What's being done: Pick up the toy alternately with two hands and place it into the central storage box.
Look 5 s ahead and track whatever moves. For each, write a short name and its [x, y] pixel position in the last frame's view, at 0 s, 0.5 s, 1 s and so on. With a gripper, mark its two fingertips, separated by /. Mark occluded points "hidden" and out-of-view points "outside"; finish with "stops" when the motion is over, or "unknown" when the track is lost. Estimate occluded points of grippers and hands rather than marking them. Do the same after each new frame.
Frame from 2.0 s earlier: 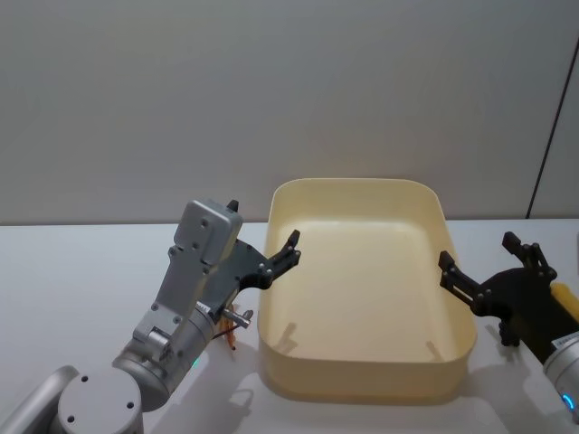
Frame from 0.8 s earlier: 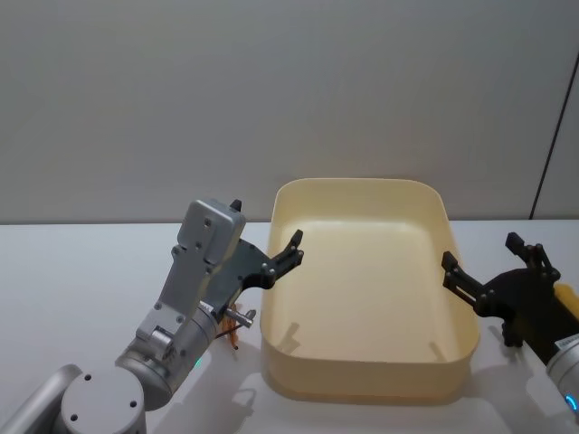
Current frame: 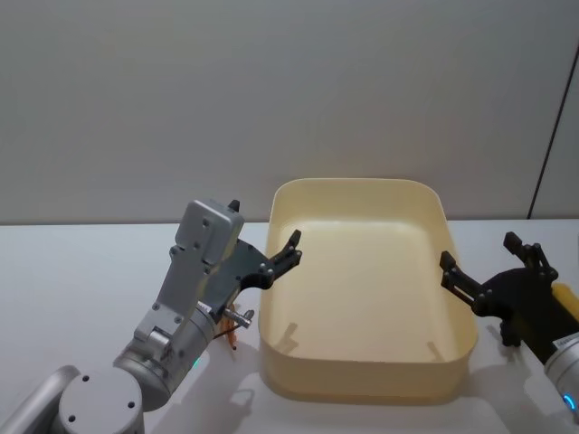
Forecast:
black toy panther: [513, 316] [513, 316] [513, 316] [513, 316] [513, 316] [513, 316] [513, 316] [513, 316] [502, 309] [495, 301] [508, 257]
robot's right gripper: [444, 254]/[504, 234] [444, 254]/[505, 234] [461, 255]/[523, 239] [498, 273]/[564, 259] [516, 301]/outside [503, 305]/[564, 297] [482, 316]/[540, 309] [477, 312]/[528, 306] [487, 310]/[512, 307] [493, 307]/[511, 305] [507, 263]/[526, 261]

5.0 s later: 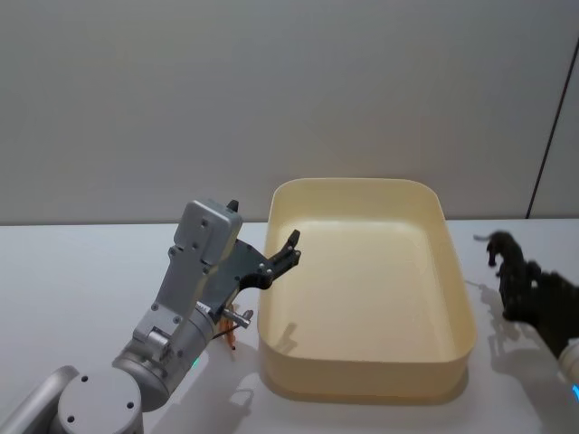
black toy panther: [508, 257] [480, 196] [429, 214] [430, 276] stops
yellow toy animal: hidden hidden hidden hidden hidden [565, 307] [565, 307] [565, 307] [565, 307] [568, 305] [570, 294]
robot's right gripper: [507, 263]/[526, 261] [481, 209]/[501, 205] [416, 199]/[441, 191] [392, 201]/[440, 185] [437, 201]/[494, 186] [493, 232]/[554, 221] [553, 275]/outside outside [570, 303]/outside [562, 303]/outside [571, 301]/outside

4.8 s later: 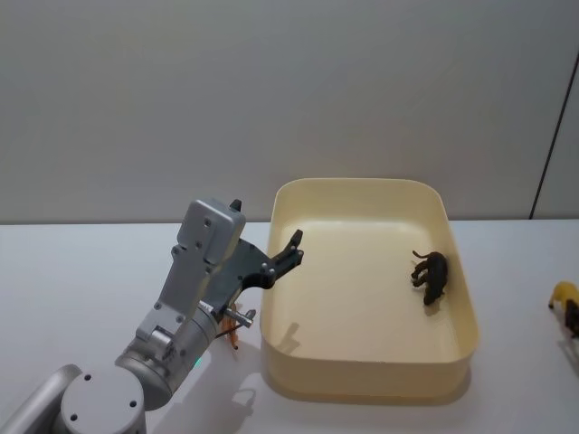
yellow toy animal: [572, 304] [566, 280] [561, 256] [525, 225] [439, 237] [378, 299] [371, 309] stops
robot's left gripper: [232, 206]/[290, 234] [232, 206]/[290, 234] [232, 206]/[290, 234] [232, 206]/[290, 234] [232, 206]/[290, 234] [232, 206]/[290, 234] [232, 206]/[290, 234] [232, 206]/[290, 234] [207, 218]/[267, 242] [165, 244]/[224, 262] [169, 256]/[221, 277]
robot's right gripper: [567, 301]/outside [577, 300]/outside [570, 275]/outside [522, 219]/[540, 215] [428, 197]/[444, 191] [372, 199]/[406, 184] [409, 186]/[462, 168] [464, 175]/[522, 161] [480, 172]/[539, 159] [485, 171]/[545, 159] [486, 171]/[546, 159]

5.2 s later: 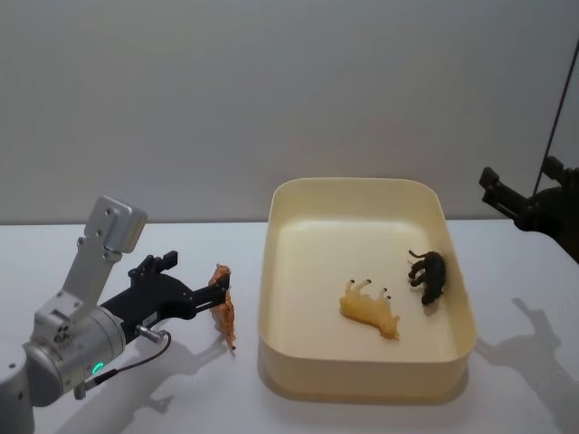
orange toy tiger: [223, 303] [223, 303] [223, 303] [224, 303] [227, 304] [227, 304] [222, 294] [226, 277] [242, 251] [264, 214] [299, 201]
robot's left gripper: [173, 258]/[223, 280] [180, 266]/[225, 288] [190, 274]/[233, 292] [204, 279]/[245, 297] [214, 288]/[249, 303] [223, 293]/[243, 302] [214, 287]/[228, 293] [217, 273]/[231, 280] [227, 242]/[242, 250] [245, 197]/[259, 208] [287, 187]/[300, 200]

